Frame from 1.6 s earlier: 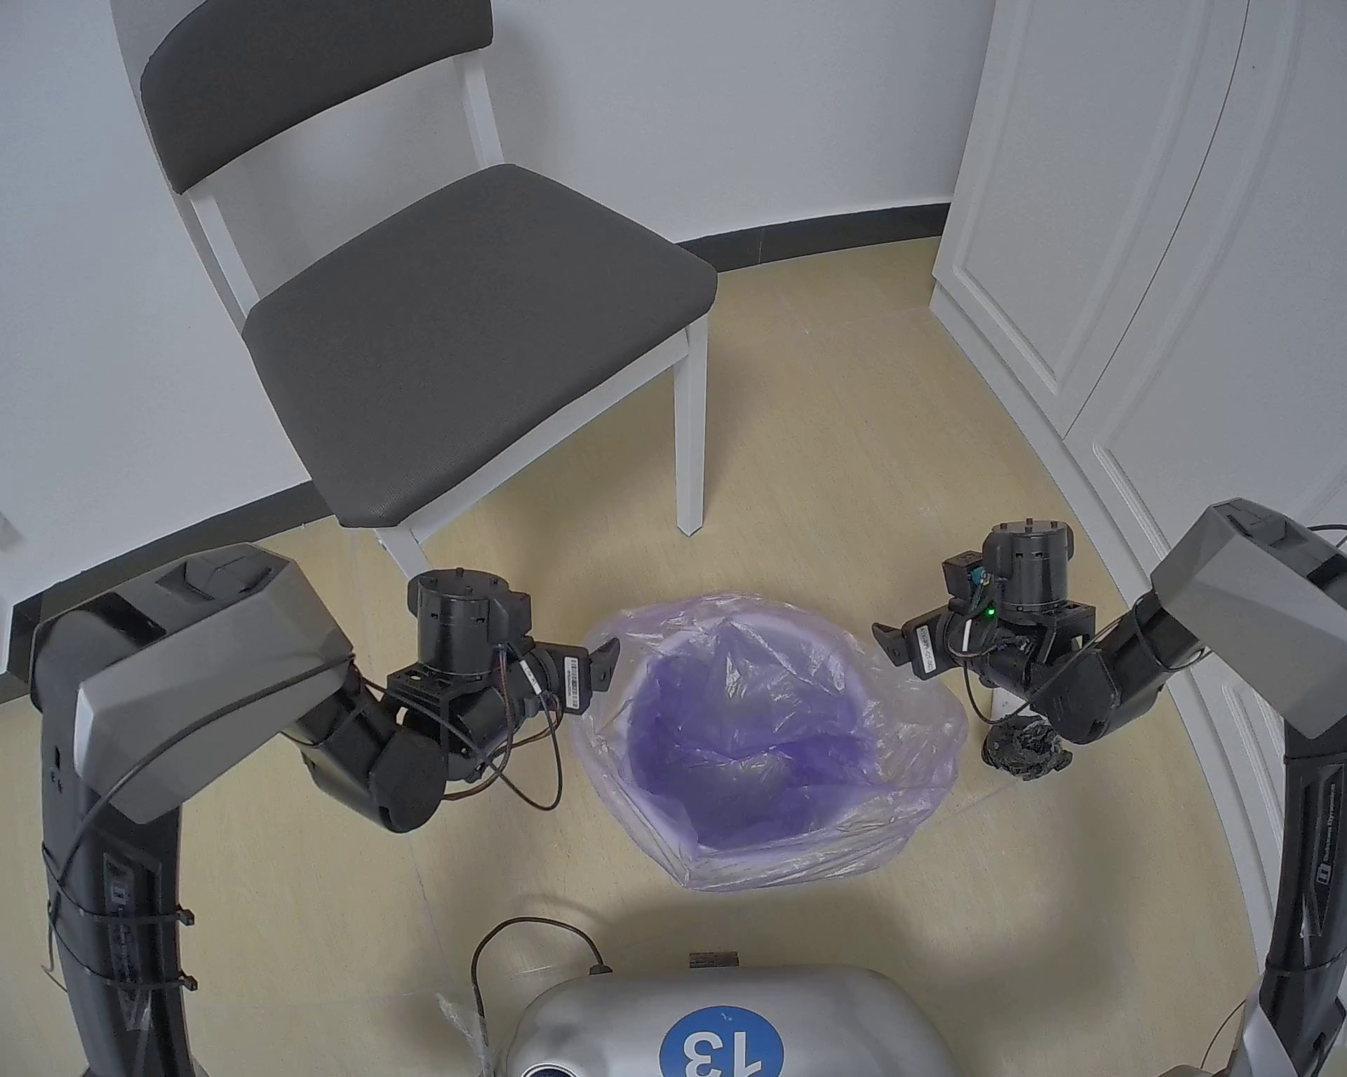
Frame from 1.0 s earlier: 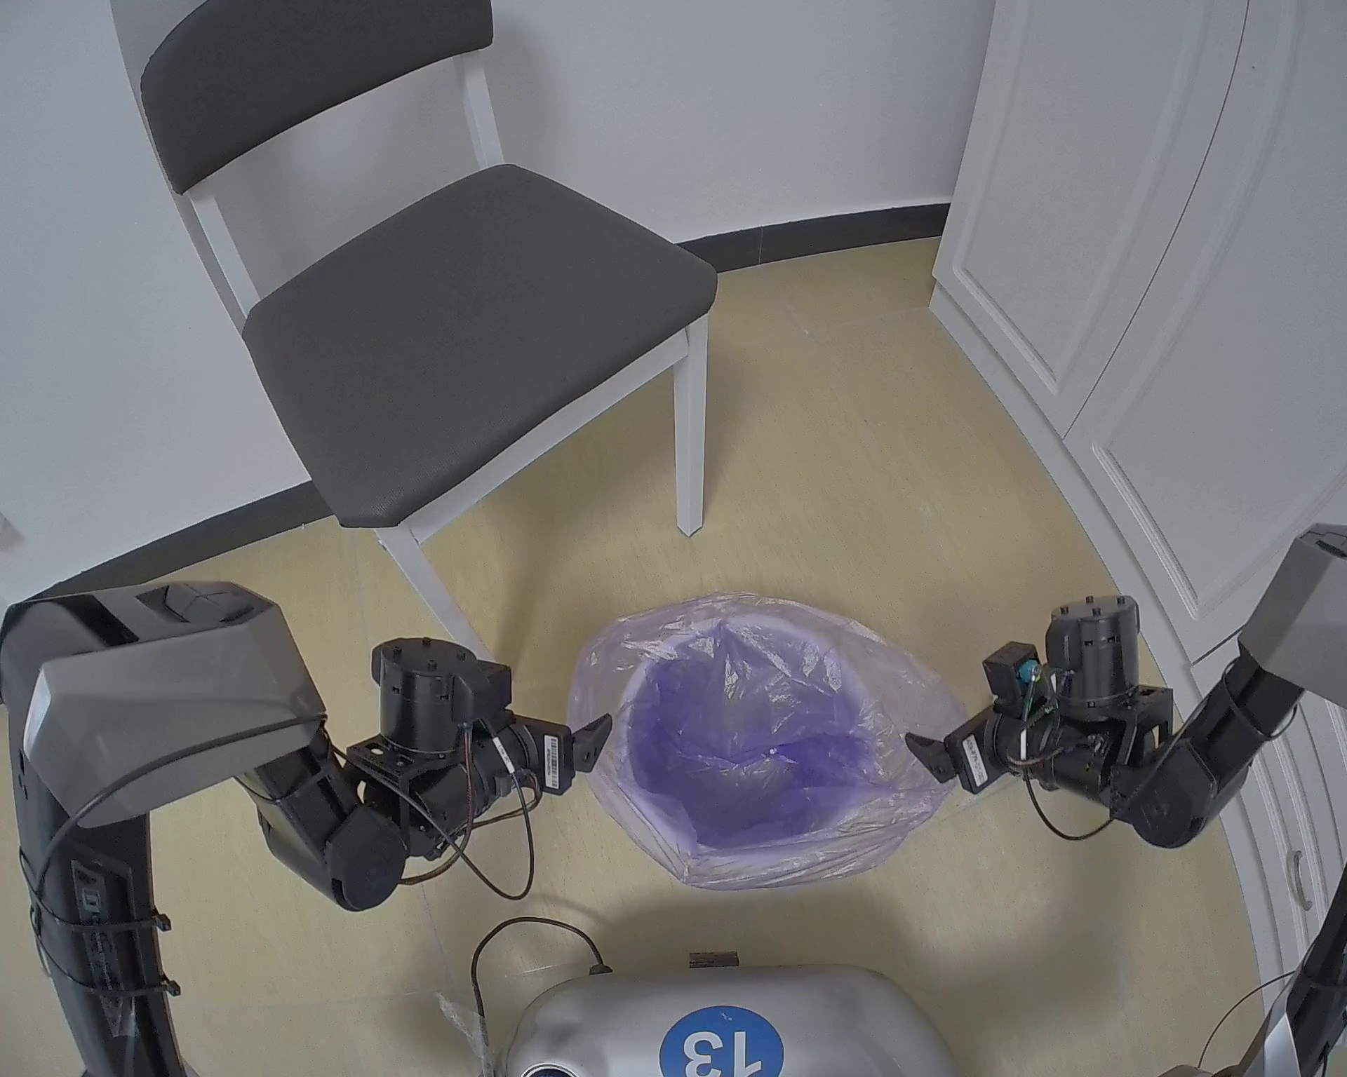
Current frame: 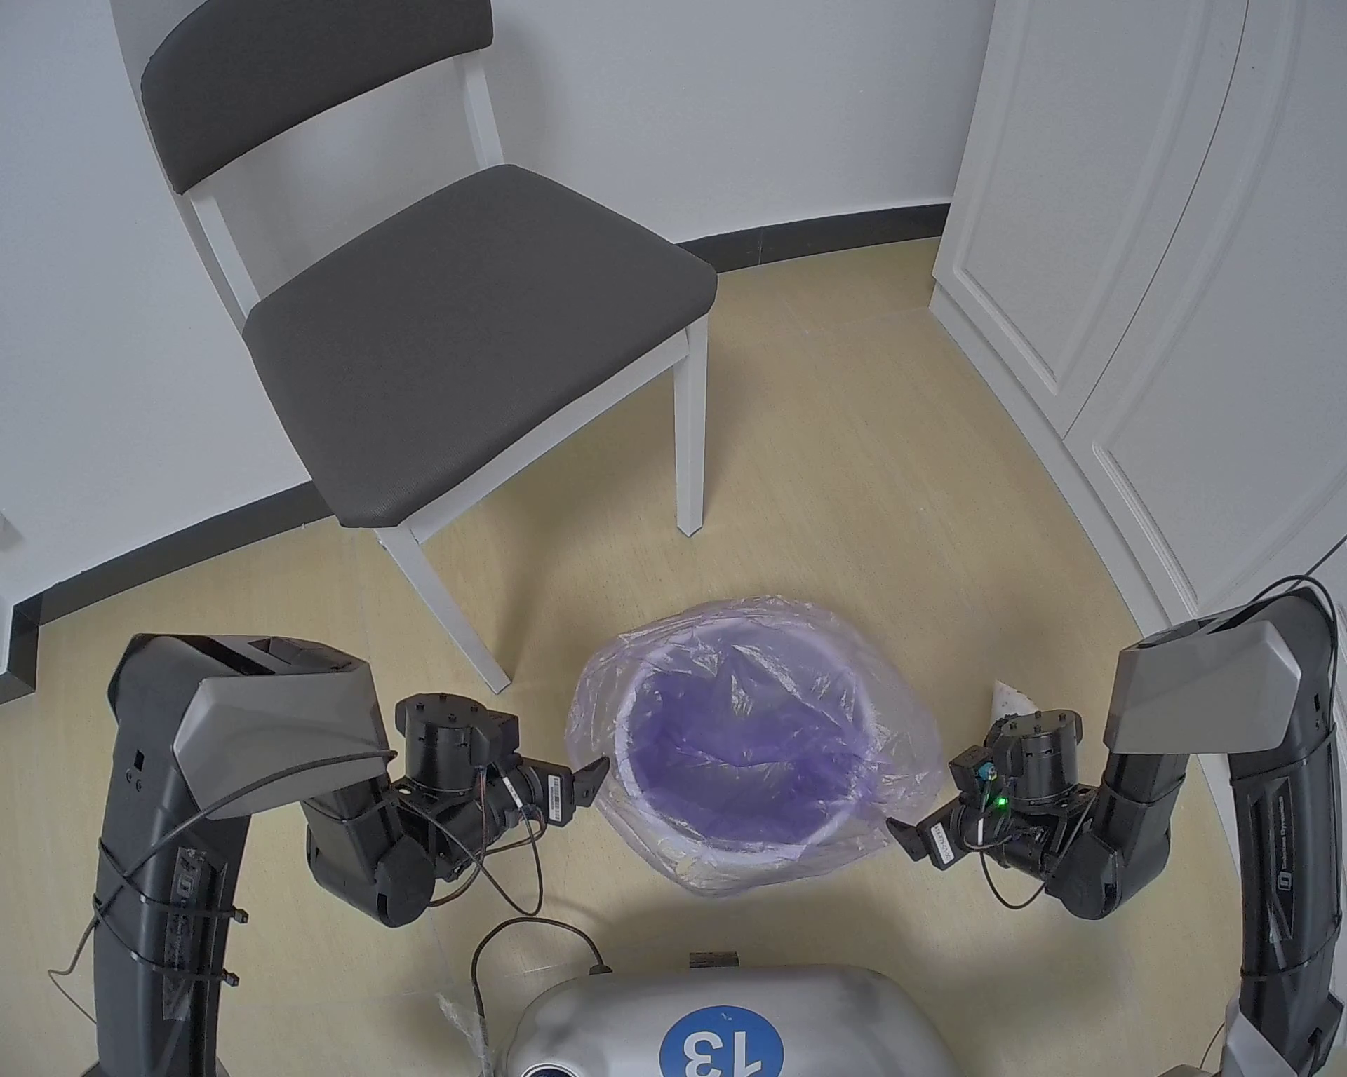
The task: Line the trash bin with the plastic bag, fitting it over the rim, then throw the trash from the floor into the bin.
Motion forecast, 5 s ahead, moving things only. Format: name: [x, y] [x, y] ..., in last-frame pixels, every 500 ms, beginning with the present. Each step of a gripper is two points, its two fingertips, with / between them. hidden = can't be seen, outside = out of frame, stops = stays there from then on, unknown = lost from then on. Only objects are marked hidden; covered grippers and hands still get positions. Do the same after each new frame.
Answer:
robot's left gripper: [519, 740]/[606, 761] [502, 720]/[588, 736] [479, 699]/[573, 719] [508, 650]/[602, 667] [521, 653]/[607, 666] [523, 680]/[606, 693] [526, 683]/[608, 696] [508, 685]/[595, 699] [479, 696]/[571, 717] [480, 677]/[572, 698] [485, 674]/[576, 692]
robot's right gripper: [890, 817]/[967, 768] [896, 775]/[972, 734] [923, 743]/[1006, 695] [894, 696]/[977, 652] [874, 699]/[952, 661] [869, 715]/[944, 680] [861, 721]/[934, 690] [887, 694]/[965, 667] [923, 770]/[1003, 732] [875, 772]/[952, 734] [847, 710]/[917, 677]

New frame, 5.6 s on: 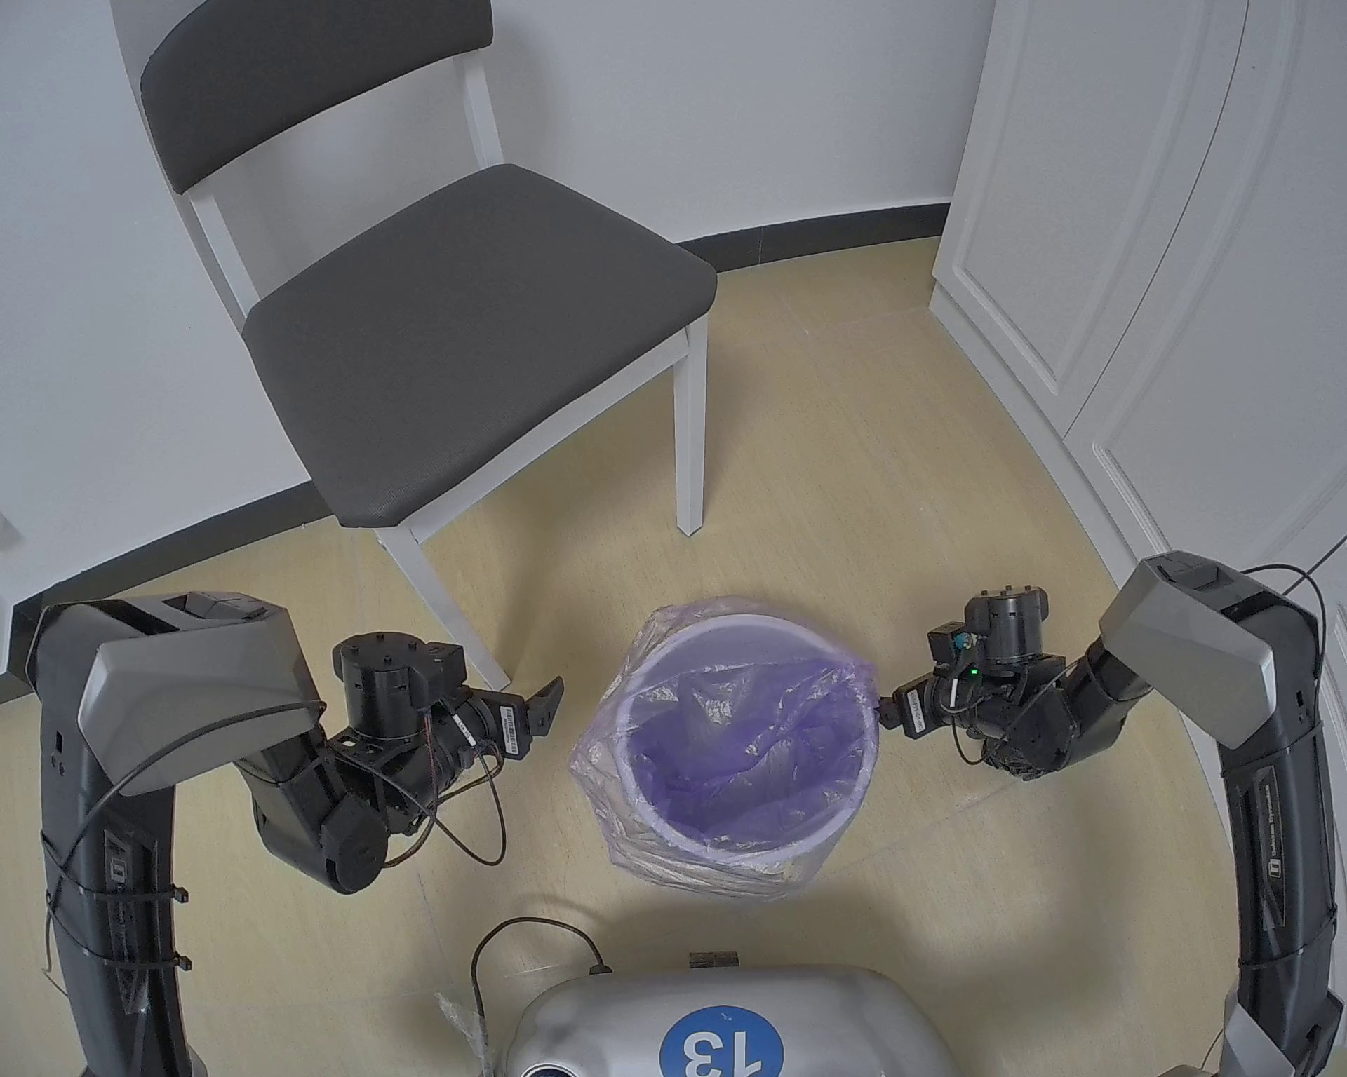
robot's left gripper: [467, 673]/[561, 687] [497, 723]/[583, 734] [511, 771]/[592, 785] [517, 766]/[595, 786] [524, 699]/[598, 717] [485, 717]/[560, 737] [413, 702]/[491, 717] [403, 690]/[481, 700] [410, 677]/[491, 691] [419, 662]/[509, 684] [407, 618]/[506, 654]
robot's right gripper: [870, 695]/[942, 663] [931, 677]/[1009, 655] [937, 646]/[1015, 626] [929, 626]/[1007, 607] [912, 616]/[990, 596] [899, 637]/[977, 614] [832, 682]/[907, 653] [824, 671]/[900, 642] [885, 613]/[969, 577] [999, 610]/[1093, 571] [1044, 685]/[1139, 667]

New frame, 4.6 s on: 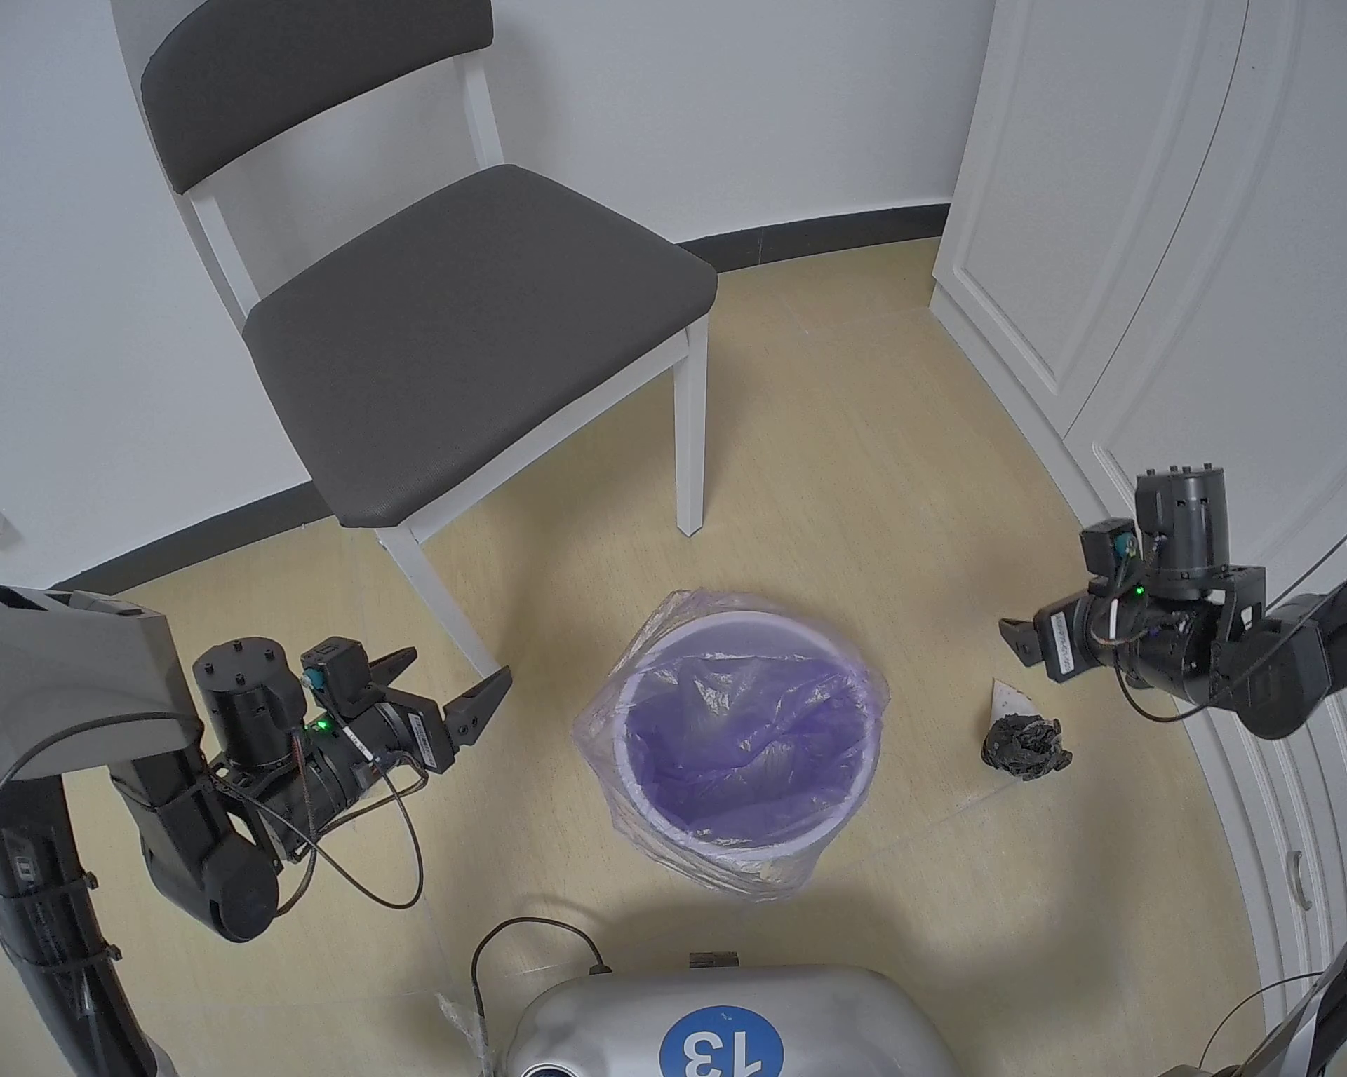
purple plastic bag: [737, 745] [737, 733] [737, 722] stops
white round trash bin: [747, 736] [747, 724] [747, 712] stops
robot's left gripper: [418, 654]/[510, 679] [401, 608]/[501, 644] [377, 580]/[479, 622] [379, 587]/[483, 635] [388, 612]/[492, 667] [397, 629]/[502, 688] [405, 641]/[509, 701] [409, 652]/[514, 718] [414, 657]/[519, 725] [417, 658]/[523, 727] [421, 662]/[527, 733]
robot's right gripper: [1015, 631]/[1111, 595] [1043, 678]/[1138, 665] [1035, 652]/[1125, 649] [1018, 672]/[1096, 680] [972, 688]/[1041, 709] [983, 696]/[1049, 718] [1001, 698]/[1067, 719] [1024, 712]/[1091, 728] [1019, 717]/[1084, 735] [1030, 724]/[1073, 736] [1049, 733]/[1053, 734]

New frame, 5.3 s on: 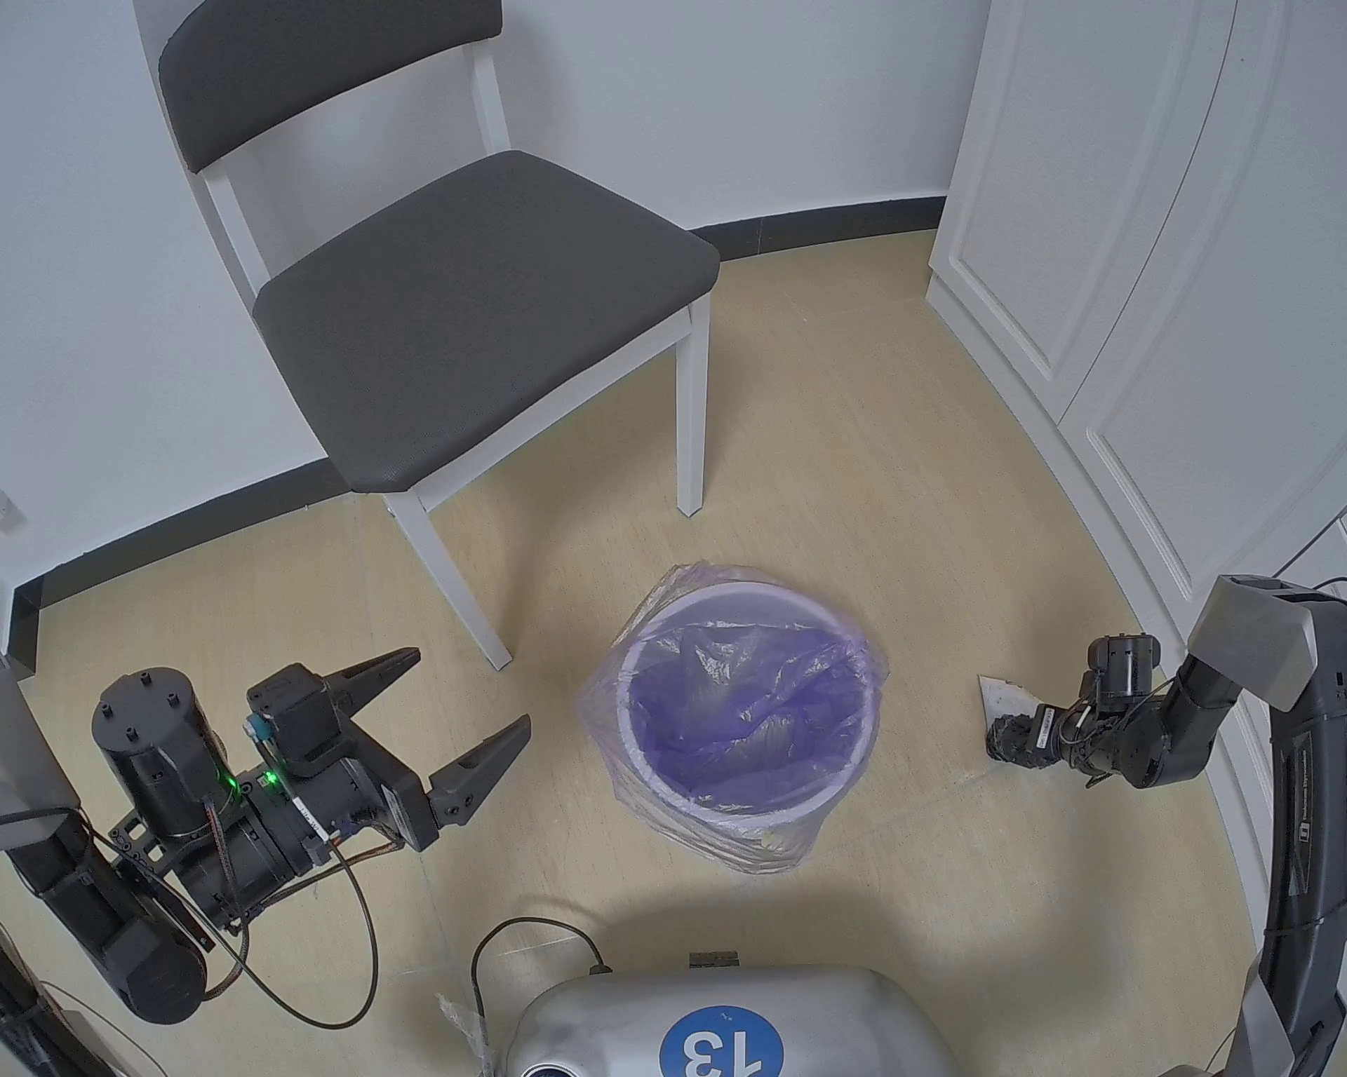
crumpled black and white trash: [1021, 730] [1014, 728] [1026, 688] [1037, 648] [996, 581] [923, 605] [845, 653] [767, 701] [758, 730] [753, 725] [746, 719]
robot's left gripper: [421, 662]/[527, 733] [428, 666]/[534, 739] [431, 671]/[537, 745] [429, 669]/[537, 747] [423, 661]/[534, 749] [403, 656]/[515, 756] [398, 659]/[510, 759] [398, 665]/[510, 766] [402, 672]/[513, 773] [411, 677]/[522, 780] [355, 631]/[489, 742]
robot's right gripper: [1043, 724]/[1046, 725] [1038, 720]/[1041, 721] [1038, 701]/[1041, 702] [1059, 630]/[1063, 631] [1021, 542]/[1025, 542] [860, 490]/[865, 490] [789, 633]/[795, 631] [763, 689]/[769, 687] [789, 742]/[794, 740] [736, 651]/[741, 649] [753, 696]/[757, 695]

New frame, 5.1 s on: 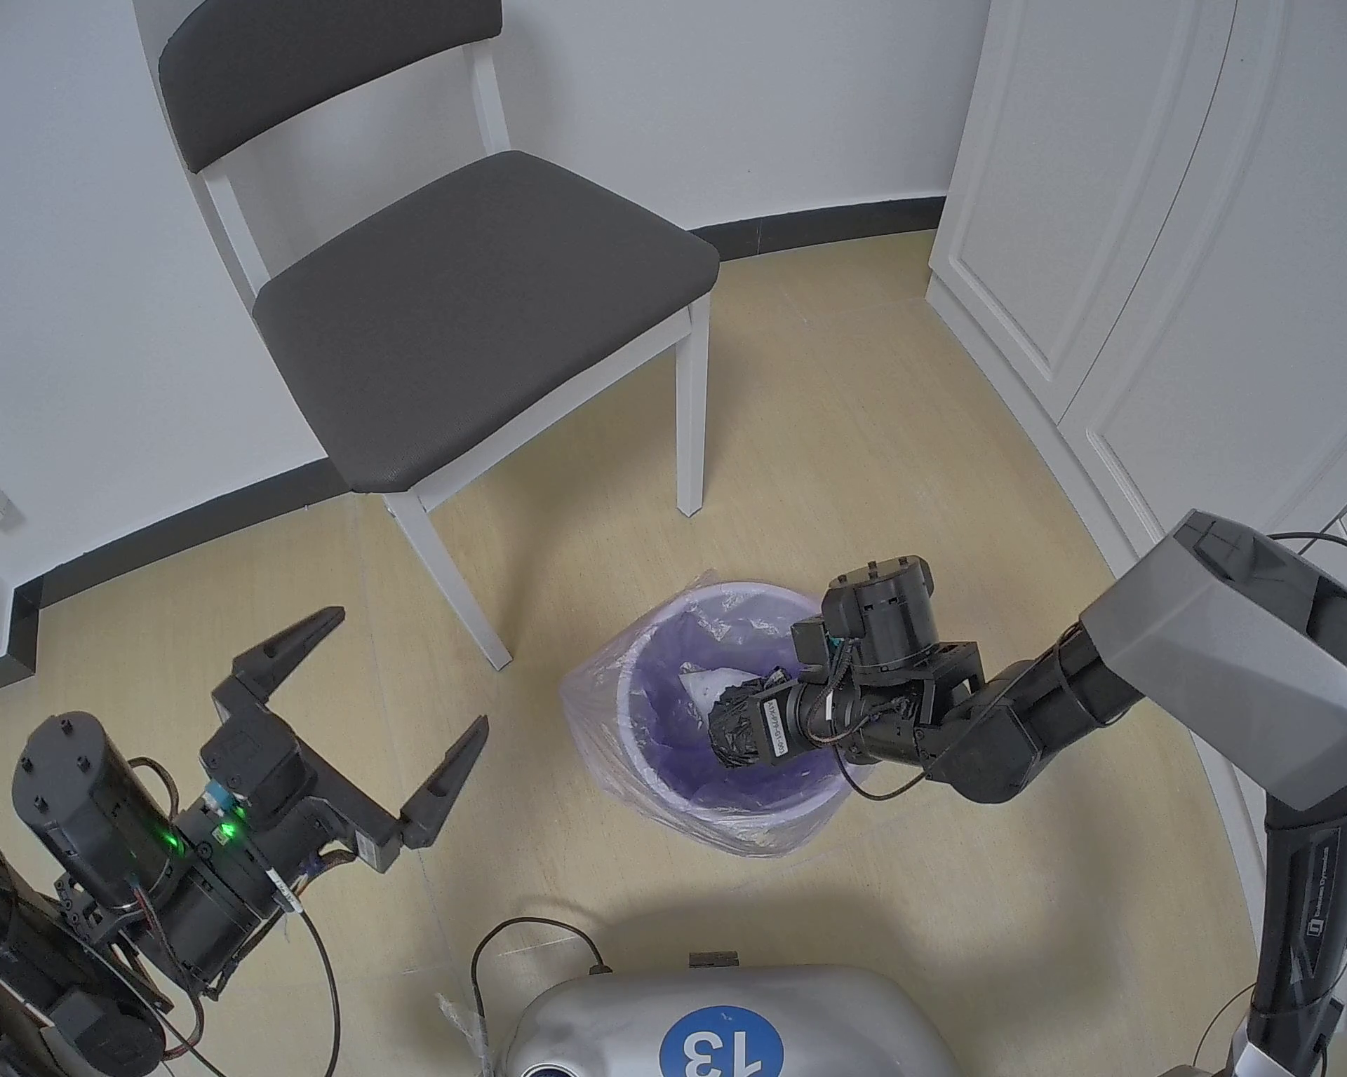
purple plastic bag: [730, 715] [730, 715] [730, 715] [732, 712] [739, 709] [744, 709] [747, 709] [749, 709] [751, 709] stops
crumpled black and white trash: [745, 717] [743, 721] [745, 720] [757, 756] [766, 766] stops
robot's left gripper: [338, 611]/[477, 724] [180, 525]/[322, 626] [160, 490]/[300, 608] [157, 486]/[274, 599] [136, 486]/[262, 619] [247, 526]/[361, 634] [398, 599]/[494, 628] [469, 647]/[553, 651] [533, 664]/[613, 669] [566, 689]/[645, 696] [590, 675]/[594, 675]
robot's right gripper: [755, 698]/[760, 696] [755, 701]/[760, 699] [757, 702]/[762, 700] [715, 729]/[794, 692] [727, 722]/[821, 679] [814, 682]/[908, 653] [885, 668]/[972, 668] [875, 674]/[916, 688] [904, 688]/[908, 689] [912, 675]/[916, 676] [921, 675]/[924, 676]

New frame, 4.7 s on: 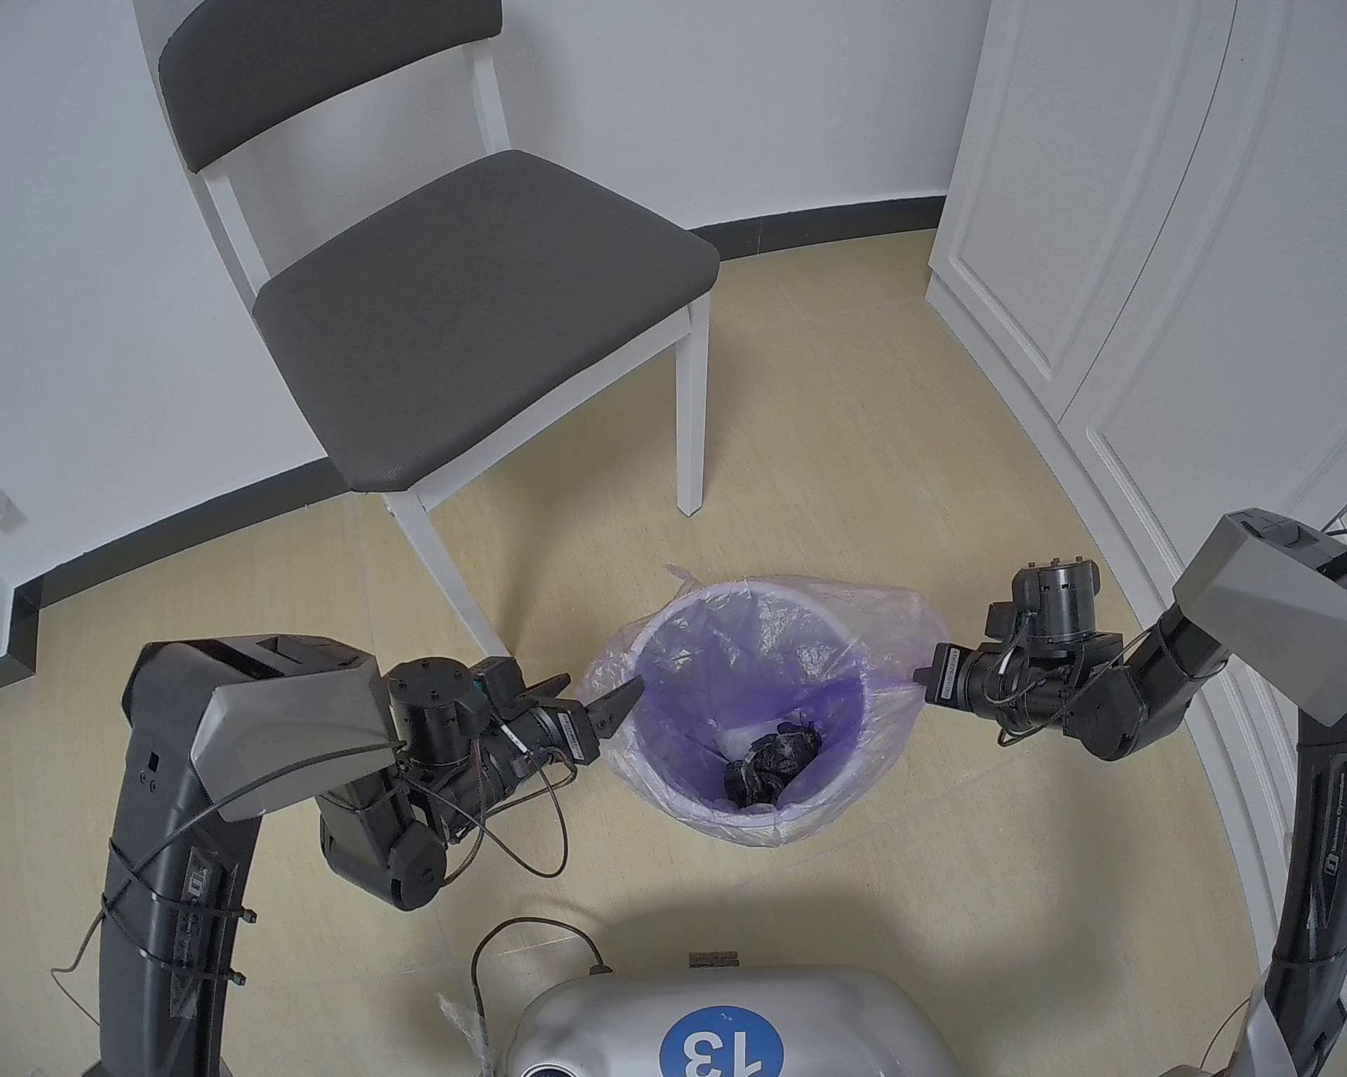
crumpled black and white trash: [770, 764] [770, 753] [773, 750] [774, 747] [771, 745] [768, 744] [768, 742] [768, 739] [768, 733] stops
robot's left gripper: [577, 678]/[636, 683] [572, 676]/[576, 676] [589, 715]/[593, 715] [594, 717]/[598, 718] [595, 690]/[599, 691] [587, 684]/[591, 684] [572, 687]/[575, 688] [530, 685]/[604, 695] [500, 671]/[575, 681] [480, 657]/[558, 666] [467, 625]/[549, 632]
robot's right gripper: [917, 676]/[920, 677] [929, 674]/[932, 674] [919, 699]/[922, 699] [875, 704]/[878, 704] [864, 705]/[872, 705] [858, 697]/[929, 692] [901, 701]/[972, 693] [920, 701]/[991, 695] [931, 673]/[1003, 666] [895, 645]/[973, 614] [903, 659]/[975, 629]

